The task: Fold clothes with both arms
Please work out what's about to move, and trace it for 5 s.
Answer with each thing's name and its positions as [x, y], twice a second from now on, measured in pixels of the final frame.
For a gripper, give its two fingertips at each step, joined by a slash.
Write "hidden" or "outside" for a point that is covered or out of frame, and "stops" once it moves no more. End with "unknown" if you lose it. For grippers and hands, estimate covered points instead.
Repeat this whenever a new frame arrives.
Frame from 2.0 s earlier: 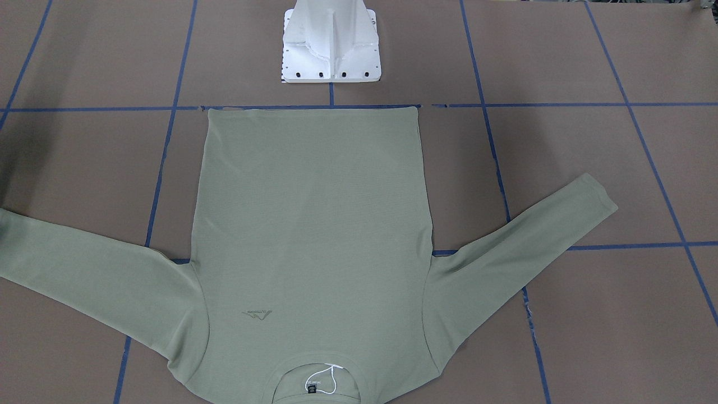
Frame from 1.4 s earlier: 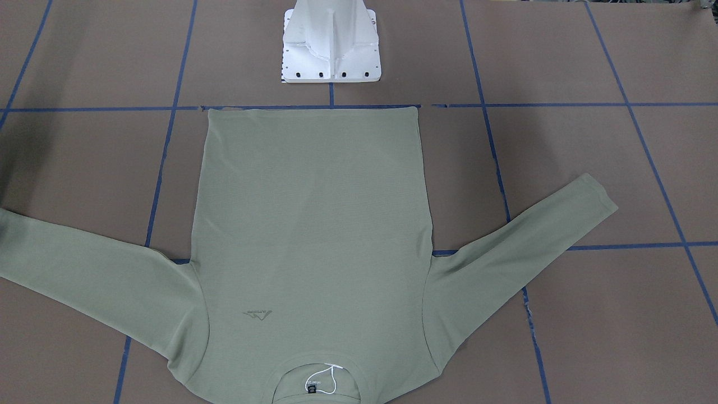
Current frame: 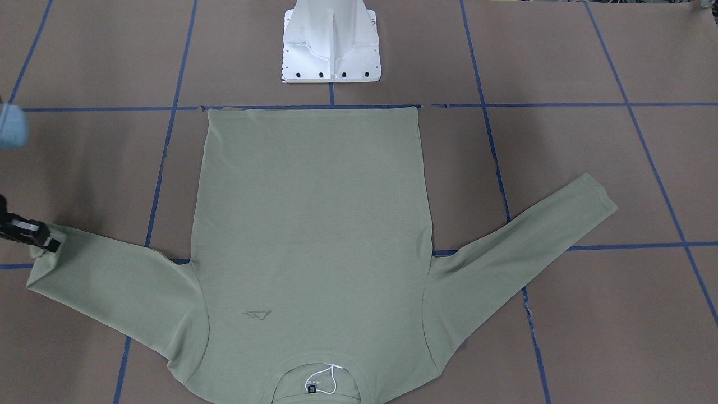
olive green long-sleeved shirt: [315, 267] [331, 266] [342, 266] stops
robot's left gripper: outside outside outside outside outside outside/[688, 158] [670, 191]/[634, 182] [644, 193]/[613, 186] [641, 195]/[611, 189] [636, 197]/[607, 191] [629, 203]/[602, 197]
robot's right gripper: [98, 248]/[97, 248] [274, 251]/[272, 251] [389, 244]/[387, 244] [426, 237]/[424, 236] [443, 244]/[434, 243] [459, 247]/[430, 243] [420, 247]/[376, 240] [365, 237]/[325, 231] [349, 233]/[311, 228] [293, 245]/[256, 238] [174, 239]/[139, 234]

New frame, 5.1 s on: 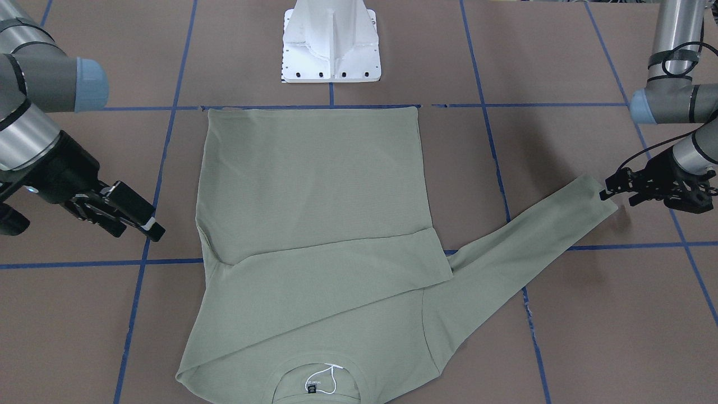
olive green long-sleeved shirt: [343, 266] [343, 266] [343, 266] [340, 266] [333, 265] [325, 265] [321, 265] stops
robot's left gripper: [628, 204]/[601, 198] [622, 205]/[597, 199] [614, 205]/[597, 201] [598, 205]/[597, 205] [554, 200]/[553, 200] [378, 215]/[377, 215] [256, 256]/[255, 256] [229, 262]/[228, 262] [217, 275]/[210, 276] [208, 253]/[167, 254] [248, 206]/[209, 203]
robot's right gripper: [154, 236]/[119, 232] [128, 231]/[94, 227] [125, 230]/[91, 226] [122, 230]/[89, 225] [106, 221]/[74, 217] [30, 216]/outside outside outside outside outside [118, 185]/[83, 182]

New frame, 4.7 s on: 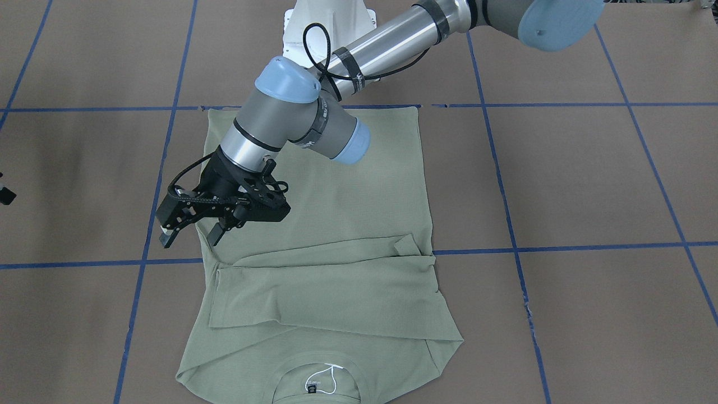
robot's left gripper: [214, 234]/[171, 234] [292, 184]/[256, 176] [377, 154]/[345, 143] [390, 143]/[360, 133] [389, 143]/[359, 134] [389, 144]/[360, 134] [389, 143]/[359, 133] [387, 132]/[360, 128] [401, 110]/[377, 113] [407, 104]/[386, 110] [418, 109]/[398, 116]
robot's right gripper: [39, 197]/[3, 197] [167, 167]/[135, 163] [244, 123]/[217, 119] [237, 119]/[214, 111] [226, 119]/[205, 110] [222, 119]/[206, 111] [213, 116]/[212, 116] [210, 105]/[209, 105] stops

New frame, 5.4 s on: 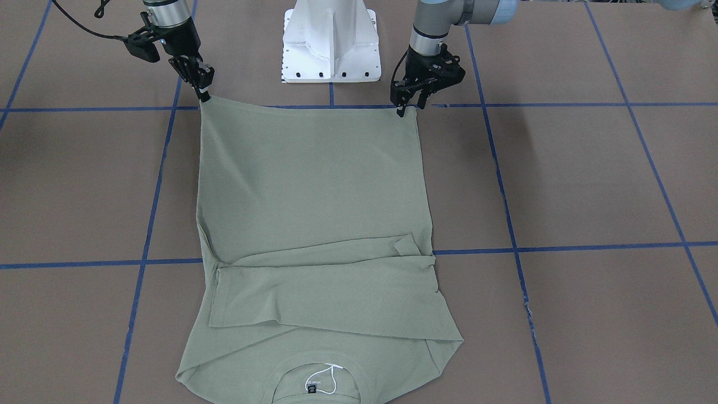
olive green long-sleeved shirt: [317, 263] [317, 262] [316, 261] [319, 244] [322, 222] [324, 223] [325, 252] [325, 266] stops
robot's left gripper: [418, 110]/[400, 117] [414, 113]/[405, 116] [409, 109]/[408, 109] [418, 68]/[417, 68] [416, 47]/[415, 47] [409, 72]/[408, 72] [442, 159]/[441, 159] [456, 224]/[455, 224] [461, 279]/[460, 279] [463, 291]/[462, 291] [471, 292]/[460, 295]
robot's right gripper: [207, 102]/[206, 101] [207, 102]/[206, 102] [207, 101]/[207, 100] [209, 73]/[208, 72] [215, 50]/[214, 50] [197, 89]/[196, 89] [177, 182]/[176, 181] [176, 262]/[175, 261] [184, 305]/[182, 304] [187, 318]/[186, 317] [192, 321]/[183, 317]

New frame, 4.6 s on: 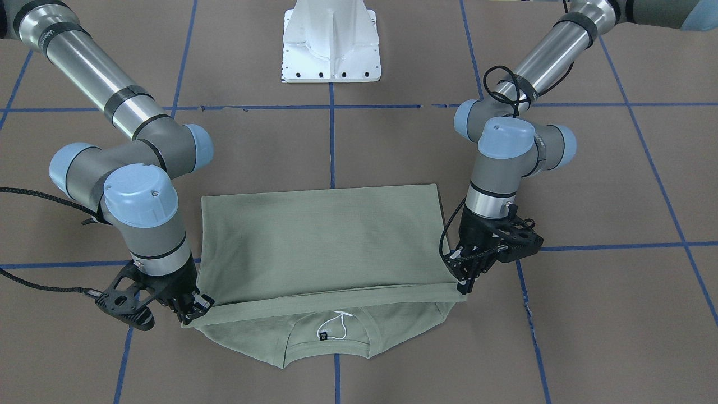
olive green long-sleeved shirt: [325, 269] [325, 269] [325, 269] [325, 269] [325, 269] [325, 269] [325, 269] [325, 269] [304, 235] [279, 196] [261, 167]
robot's left gripper: [464, 292]/[462, 292] [471, 292]/[460, 295] [465, 289]/[453, 291] [471, 281]/[458, 283] [474, 281]/[461, 284] [475, 282]/[462, 284] [476, 282]/[462, 284] [475, 281]/[461, 283] [470, 268]/[456, 269] [456, 233]/[442, 233] [417, 185]/[402, 184]
robot's right gripper: [188, 319]/[186, 318] [193, 322]/[182, 317] [198, 289]/[179, 280] [199, 225]/[181, 213] [216, 210]/[197, 198] [215, 208]/[198, 197] [209, 205]/[202, 200] [209, 197]/[208, 197] [188, 132]/[187, 131] [205, 62]/[204, 62] [220, 49]/[209, 43]

